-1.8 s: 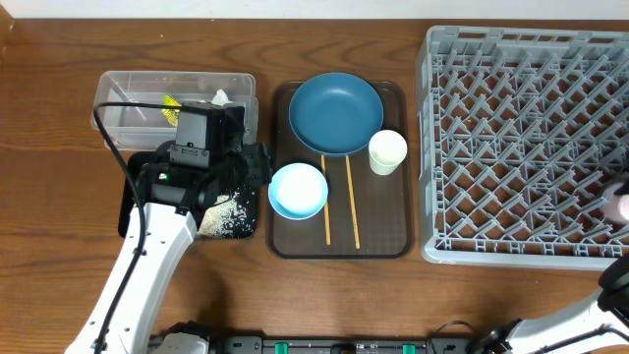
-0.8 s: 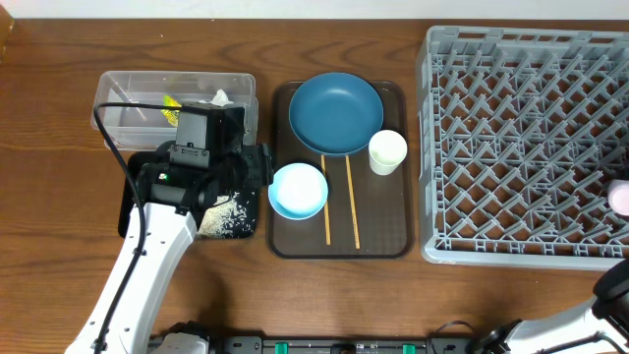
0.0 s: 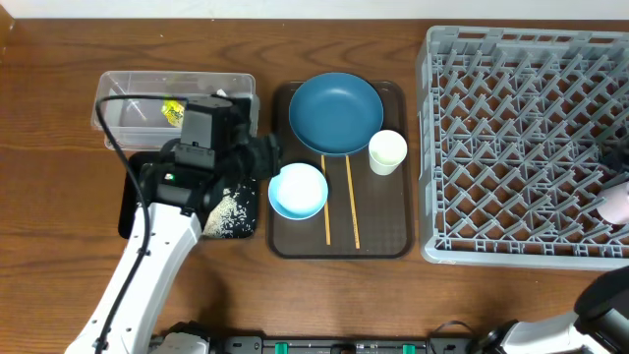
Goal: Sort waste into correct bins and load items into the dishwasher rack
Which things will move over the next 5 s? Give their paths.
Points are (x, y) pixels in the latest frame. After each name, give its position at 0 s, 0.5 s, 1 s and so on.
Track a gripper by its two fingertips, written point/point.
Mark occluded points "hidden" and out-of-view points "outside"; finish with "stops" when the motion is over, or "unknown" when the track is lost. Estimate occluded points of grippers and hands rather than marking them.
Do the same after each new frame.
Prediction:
white cup: (387, 152) (387, 152) (387, 152) (379, 167) (365, 136) (361, 113) (369, 117) (370, 118) (369, 117) (375, 129) (482, 118)
robot's left gripper: (256, 146)/(285, 145) (313, 113)/(342, 116) (358, 141)/(384, 147) (360, 168)/(361, 168) (341, 126)/(343, 126) (349, 122)/(350, 122) (353, 125)/(354, 125) (354, 126)/(355, 125) (354, 126)/(355, 125) (309, 151)/(331, 141) (238, 141)/(268, 132)
robot's right gripper: (596, 155)/(627, 185) (524, 133)/(560, 149) (522, 132)/(558, 148) (518, 131)/(561, 150) (503, 130)/(544, 143) (398, 153)/(416, 140) (376, 153)/(375, 123) (378, 140)/(373, 106) (378, 132)/(374, 110) (377, 134)/(384, 123) (491, 122)/(515, 124)

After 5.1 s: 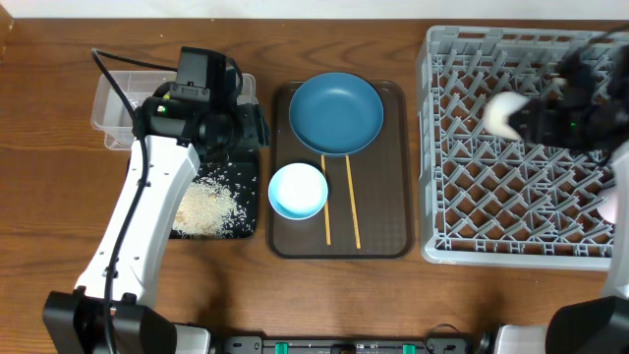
white cup: (508, 115) (588, 160) (594, 177) (589, 176) stops
dark blue plate: (336, 113) (336, 113) (336, 113) (336, 113) (336, 113) (336, 113) (343, 114) (497, 24) (623, 55) hidden hidden
wooden chopstick: (325, 191) (325, 191) (325, 191) (325, 191) (325, 191) (325, 191) (336, 194) (357, 192) stops
wooden chopstick: (352, 195) (352, 195) (352, 195) (352, 195) (352, 195) (352, 195) (361, 200) stops
robot's left gripper: (235, 140)/(266, 132) (234, 140)/(264, 132) (233, 140)/(266, 131) (227, 154)/(261, 145) (222, 162)/(260, 153) stops
robot's right gripper: (520, 122)/(547, 127) (603, 158)/outside (584, 159)/outside (551, 123)/(596, 148) (399, 81)/(441, 77) (369, 116)/(387, 116) (392, 106)/(392, 106) (588, 4)/(588, 4) outside outside outside

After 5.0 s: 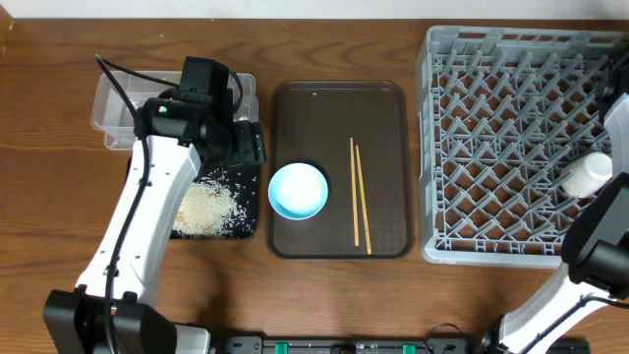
light blue bowl: (298, 191) (298, 191) (298, 191) (298, 191) (298, 191) (298, 191) (302, 186) (320, 163) (339, 141) (486, 82) (569, 59)
robot's left gripper: (222, 162)/(260, 153) (222, 162)/(260, 153) (222, 162)/(260, 153) (222, 162)/(260, 153) (217, 168)/(256, 158) (164, 190)/(202, 170) (149, 197)/(185, 173) stops
robot's right gripper: outside outside outside outside (504, 55)/(550, 46) (354, 127)/(382, 111) (316, 180)/(334, 171) (327, 179)/(327, 179) (374, 118)/(374, 118) (554, 20)/(554, 20) (584, 55)/(584, 55)

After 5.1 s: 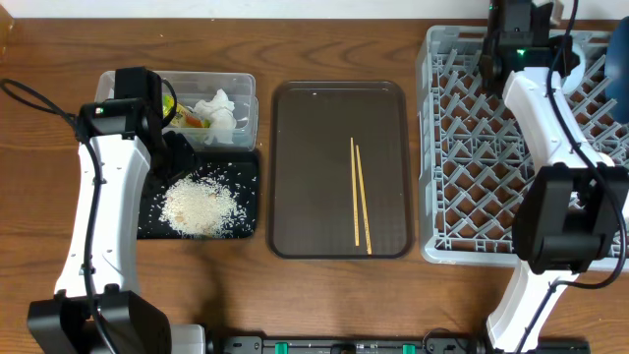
light blue bowl: (566, 65) (554, 78) (552, 81) (546, 83) (515, 93) hidden (502, 104) stops
wooden chopstick: (363, 200) (363, 200) (363, 200) (363, 200) (363, 200) (363, 200) (363, 200) (363, 200) (363, 200) (387, 180) (422, 132)
robot's right gripper: (579, 60)/(579, 60) (564, 81)/(564, 81) (568, 76)/(568, 76) (555, 85)/(555, 85) (496, 115)/(509, 112) (432, 107)/(463, 104) (367, 163)/(388, 158) (359, 206)/(379, 201) (362, 211)/(381, 208) (376, 207)/(376, 207) (425, 145)/(425, 145)

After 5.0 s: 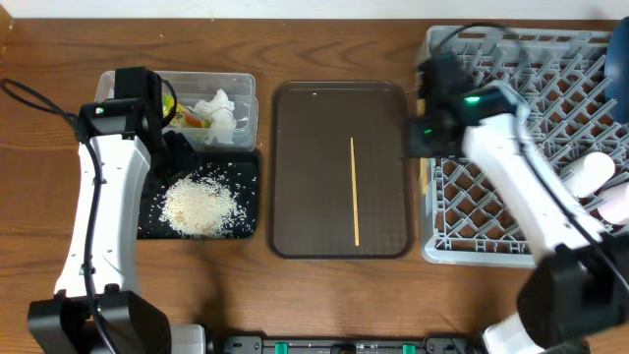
wooden chopstick: (355, 192) (355, 192) (355, 192) (354, 192) (351, 192) (367, 181) (435, 150) (460, 148) (449, 166) stops
wooden chopstick: (422, 132) (453, 156) (444, 179) stops
robot's left gripper: (148, 194)/(184, 170) (148, 194)/(184, 170) (148, 194)/(184, 170) (150, 193)/(186, 169) (151, 193)/(186, 169) (151, 193)/(186, 169) (151, 192)/(188, 167) (152, 190)/(190, 164) (164, 176)/(204, 152) (202, 181)/(250, 172) (178, 197)/(230, 191)
robot's right gripper: (425, 145)/(425, 145) (450, 168)/(455, 168) (431, 134)/(447, 133) (359, 162)/(377, 158) (346, 200)/(356, 197) (366, 194)/(366, 194) (460, 132)/(460, 132) (454, 164)/(456, 165) (446, 156)/(466, 158) (452, 151)/(499, 160) (465, 159)/(519, 159)

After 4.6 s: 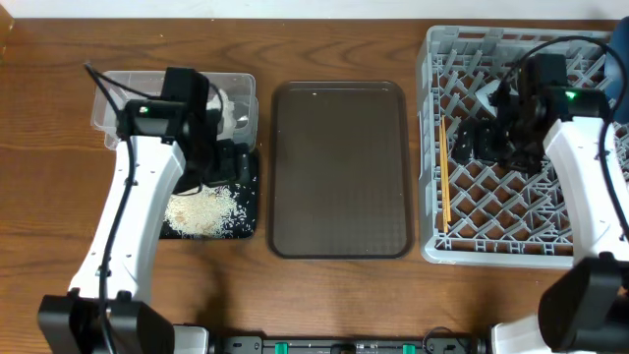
robot's left gripper: (197, 187)/(245, 177) (172, 203)/(226, 199) (156, 221)/(215, 221) (156, 222)/(215, 221) (157, 223)/(216, 222) (158, 223)/(216, 222) (158, 223)/(216, 222) (157, 223)/(216, 222) (166, 219)/(221, 217) (180, 201)/(230, 201) (182, 203)/(231, 202)
robot's right gripper: (454, 154)/(502, 163) (470, 166)/(525, 165) (471, 210)/(529, 208) (481, 219)/(542, 216) (477, 202)/(541, 196) (459, 203)/(515, 198) stops

